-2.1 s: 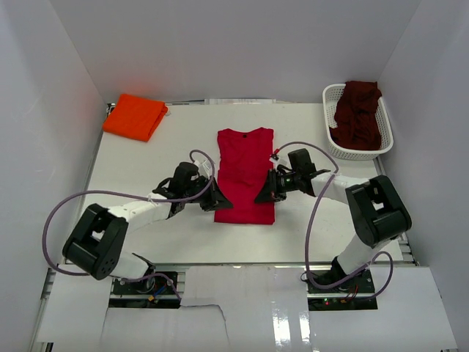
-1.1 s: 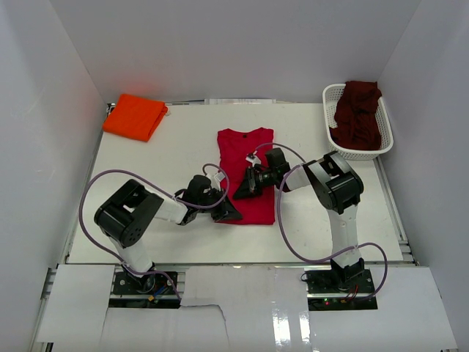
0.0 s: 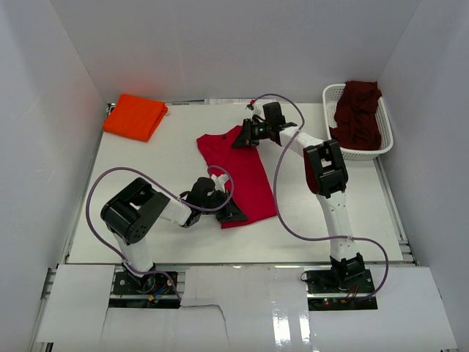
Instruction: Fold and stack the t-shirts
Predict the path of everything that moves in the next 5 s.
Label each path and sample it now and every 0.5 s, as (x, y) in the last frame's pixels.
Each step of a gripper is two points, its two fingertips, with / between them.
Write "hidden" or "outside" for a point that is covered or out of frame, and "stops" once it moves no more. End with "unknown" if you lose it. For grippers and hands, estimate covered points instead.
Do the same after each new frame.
red t-shirt: (237, 177) (238, 180) (238, 180) (238, 180) (239, 180) (248, 178) stops
robot's left gripper: (247, 219)/(247, 219) (245, 223)/(245, 223) (242, 208)/(242, 208) (211, 198)/(211, 198) (216, 194)/(216, 194) (215, 192)/(215, 192) (211, 193)/(217, 189) (206, 204)/(216, 198) (208, 218)/(218, 211) (214, 220)/(224, 214) (214, 219)/(224, 213)
robot's right gripper: (232, 146)/(232, 146) (255, 152)/(260, 153) (252, 170)/(257, 171) (245, 156)/(250, 158) (248, 162)/(253, 163) (261, 162)/(266, 164) (260, 149)/(268, 152) (276, 190)/(288, 193) (276, 220)/(287, 225) (271, 216)/(280, 222) (274, 223)/(274, 223)

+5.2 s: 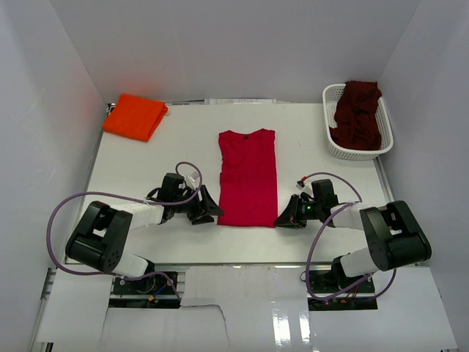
red t-shirt: (248, 179) (248, 179) (248, 179) (249, 181) (250, 189) (251, 189) (250, 181) (249, 174) (250, 169) (250, 165) (250, 163)
robot's left gripper: (214, 219)/(224, 213) (218, 221)/(227, 216) (221, 222)/(221, 222) (223, 223)/(223, 223) (223, 233)/(223, 233) (225, 224)/(225, 224) (227, 205)/(227, 205) (225, 177)/(225, 177) (226, 161)/(226, 161) (226, 148)/(226, 148) (227, 143)/(227, 143)
robot's right gripper: (274, 223)/(274, 223) (274, 223)/(274, 223) (274, 223)/(274, 223) (275, 224)/(275, 224) (279, 236)/(279, 236) (279, 227)/(279, 227) (276, 208)/(276, 208) (270, 185)/(270, 185) (272, 172)/(272, 172) (276, 162)/(276, 162) (275, 158)/(275, 158)

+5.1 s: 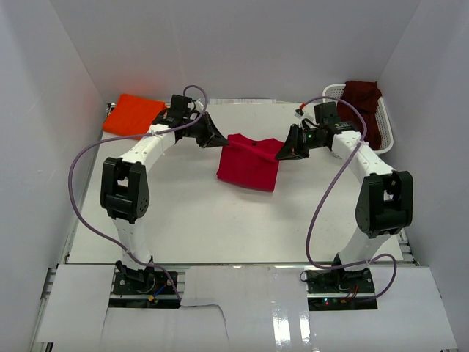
robot's left gripper: (228, 143)/(228, 143) (230, 136)/(230, 136) (232, 130)/(232, 130) (234, 128)/(234, 128) (236, 126)/(236, 126) (239, 130)/(239, 130) (241, 131)/(241, 131) (236, 142)/(236, 142) (232, 150)/(232, 150) (228, 144)/(231, 142) (220, 120)/(226, 115)
robot's right gripper: (276, 158)/(276, 158) (278, 151)/(278, 151) (280, 148)/(280, 148) (282, 144)/(282, 144) (282, 144)/(282, 144) (283, 145)/(283, 145) (282, 142)/(282, 142) (281, 137)/(281, 137) (276, 139)/(276, 139) (269, 136)/(273, 139) (269, 136)/(275, 140)

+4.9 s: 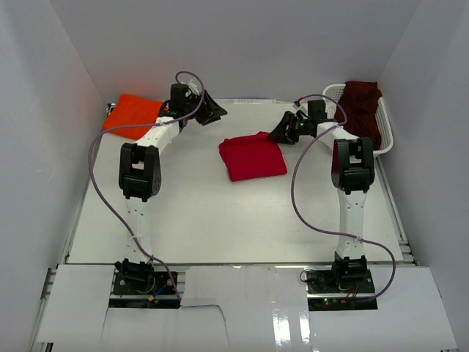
red t-shirt: (254, 157) (254, 157) (254, 157) (251, 169) (249, 184) (246, 199) stops
robot's left gripper: (221, 118)/(227, 113) (218, 140)/(224, 135) (244, 151)/(250, 148) (247, 159)/(252, 157) (242, 177)/(245, 175) (236, 198)/(239, 197) (237, 196)/(240, 195) (242, 208)/(242, 208) (240, 219)/(240, 219) stops
robot's right gripper: (269, 136)/(274, 140) (275, 136)/(281, 139) (275, 149)/(281, 153) (274, 154)/(280, 157) (272, 174)/(272, 174) (269, 207)/(273, 209) (269, 211)/(276, 213) (275, 202)/(282, 204) (259, 196)/(259, 196) (238, 202)/(238, 202) (231, 194)/(231, 194)

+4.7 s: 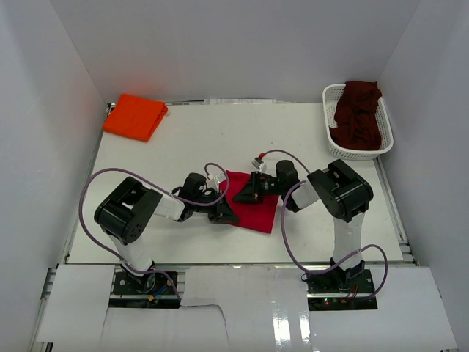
red t-shirt: (246, 201) (246, 200) (247, 197) (249, 191) (252, 183) (248, 188) (245, 194) stops
robot's left gripper: (239, 221)/(239, 221) (239, 221)/(239, 221) (239, 222)/(239, 222) (239, 224)/(239, 224) (238, 217)/(238, 217) (235, 174)/(238, 173) (234, 196)/(234, 196) (237, 202)/(237, 202) (237, 203)/(237, 203) (238, 204)/(238, 204) (225, 191)/(234, 189)
robot's right gripper: (232, 199)/(232, 199) (233, 195)/(233, 195) (232, 188)/(232, 188) (236, 169)/(236, 169) (241, 164)/(241, 164) (239, 177)/(239, 177) (235, 183)/(235, 183) (235, 183)/(235, 183) (239, 172)/(239, 172) (245, 147)/(245, 147) (256, 159)/(266, 158)

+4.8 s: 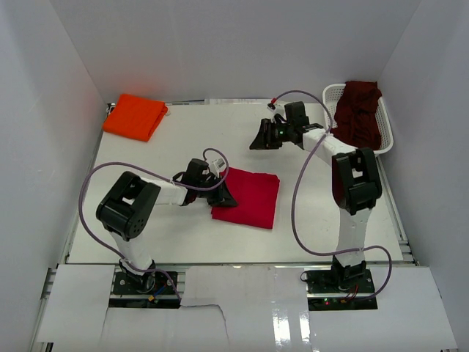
red t-shirt: (246, 197) (244, 198) (243, 198) (243, 198) (243, 198) (244, 198) (239, 186) (218, 156) (198, 136) (188, 124) (172, 115)
robot's left gripper: (236, 205)/(237, 205) (208, 173)/(225, 169) (198, 190)/(217, 187) (206, 191)/(224, 189) (214, 190)/(228, 188) (222, 191)/(224, 191) (223, 183)/(224, 182) (199, 141)/(200, 141) (181, 122)/(183, 122) (174, 110)/(176, 110) (153, 97)/(154, 97)
robot's right gripper: (249, 147)/(255, 148) (262, 175)/(274, 175) (270, 188)/(283, 186) (272, 196)/(286, 194) (273, 198)/(286, 196) (273, 200)/(287, 198) (275, 200)/(289, 197) (277, 201)/(291, 198) (278, 203)/(292, 202) (276, 199)/(290, 199) (274, 194)/(289, 194)

